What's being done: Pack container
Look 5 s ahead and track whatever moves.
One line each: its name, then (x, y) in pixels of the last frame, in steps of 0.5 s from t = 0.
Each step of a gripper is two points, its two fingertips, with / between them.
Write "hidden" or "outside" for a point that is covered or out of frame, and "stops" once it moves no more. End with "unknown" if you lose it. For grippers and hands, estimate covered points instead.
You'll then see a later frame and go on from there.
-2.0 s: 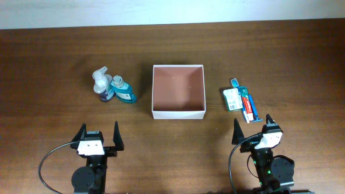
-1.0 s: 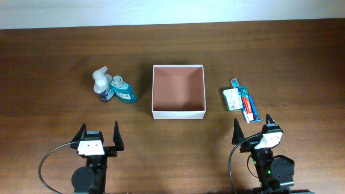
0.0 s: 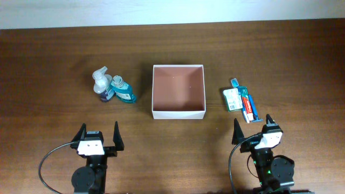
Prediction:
teal mouthwash bottle: (123, 91) (123, 91) (123, 91) (123, 91) (123, 91) (123, 91) (123, 91) (124, 91) (124, 91) (123, 86) (131, 74)
robot's left gripper: (86, 124)/(116, 122) (87, 123)/(117, 122) (84, 104)/(117, 107) (103, 83)/(130, 84) (110, 81)/(129, 82) (112, 74)/(130, 77) (113, 75)/(131, 78) (115, 78)/(132, 81) (118, 78)/(127, 80) (119, 77)/(127, 78) (114, 55)/(123, 56)

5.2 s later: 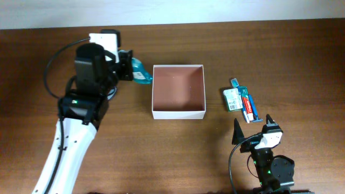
teal mouthwash bottle: (136, 69) (151, 69) (167, 69) (166, 71) stops
robot's left gripper: (123, 52)/(131, 52) (156, 50)/(165, 50) (157, 53)/(165, 53) (157, 55)/(165, 54) (158, 58)/(166, 57) (154, 57)/(170, 56) (157, 52)/(175, 54) (116, 57)/(140, 58) (78, 73)/(104, 68) (83, 76)/(111, 76) (95, 74)/(105, 75)

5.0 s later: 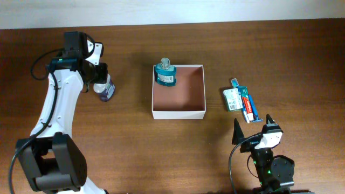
clear pump soap bottle: (103, 86) (104, 86) (107, 80) (136, 87) (153, 90) (165, 91) (170, 93) (166, 95) (163, 97) stops
robot's left gripper: (95, 74)/(105, 75) (96, 75)/(104, 75) (98, 73)/(106, 73) (125, 66)/(134, 67) (165, 71)/(170, 72) (164, 64)/(169, 66) (179, 64)/(184, 65) (173, 72)/(179, 73) (159, 77)/(164, 78) (160, 79)/(165, 80) (158, 83)/(165, 84)

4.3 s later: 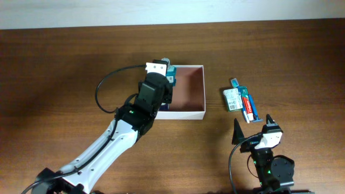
robot's left gripper: (159, 77)/(164, 78) (160, 80)/(165, 81) (152, 83)/(170, 85) (144, 74)/(167, 77) (156, 68)/(156, 68) (183, 76)/(183, 76) (196, 65)/(196, 65) (193, 78)/(193, 78) (184, 80)/(184, 80) (179, 86)/(179, 86) (178, 85)/(178, 85)

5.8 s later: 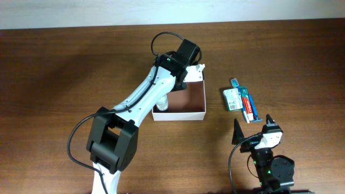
robot's left gripper: (175, 77)/(175, 77) (176, 81)/(176, 81) (192, 66)/(192, 66) (70, 40)/(74, 39) (51, 51)/(81, 41) stops
robot's right gripper: (236, 119)/(263, 116) (236, 119)/(263, 116) (236, 119)/(263, 116) (236, 119)/(263, 116) (239, 119)/(267, 116) (233, 123)/(260, 117) (234, 101)/(262, 97) (222, 106)/(244, 101) (223, 101)/(239, 97) (224, 101)/(237, 98) (224, 102)/(236, 100)

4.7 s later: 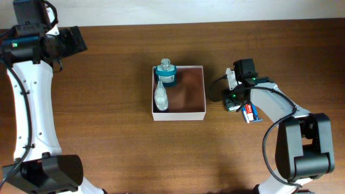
green and white soap pack: (232, 100) (232, 100) (230, 100) (230, 100) (230, 100) (232, 102) (202, 82) (186, 89) (186, 91) (188, 91) (191, 90)
robot's right gripper: (225, 101)/(236, 98) (224, 102)/(236, 100) (222, 103)/(234, 100) (221, 104)/(234, 101) (221, 104)/(233, 102) (225, 105)/(232, 104) (196, 83)/(203, 82) (178, 90)/(185, 89) (178, 94)/(185, 93) (180, 94)/(186, 93) (185, 91)/(192, 91)

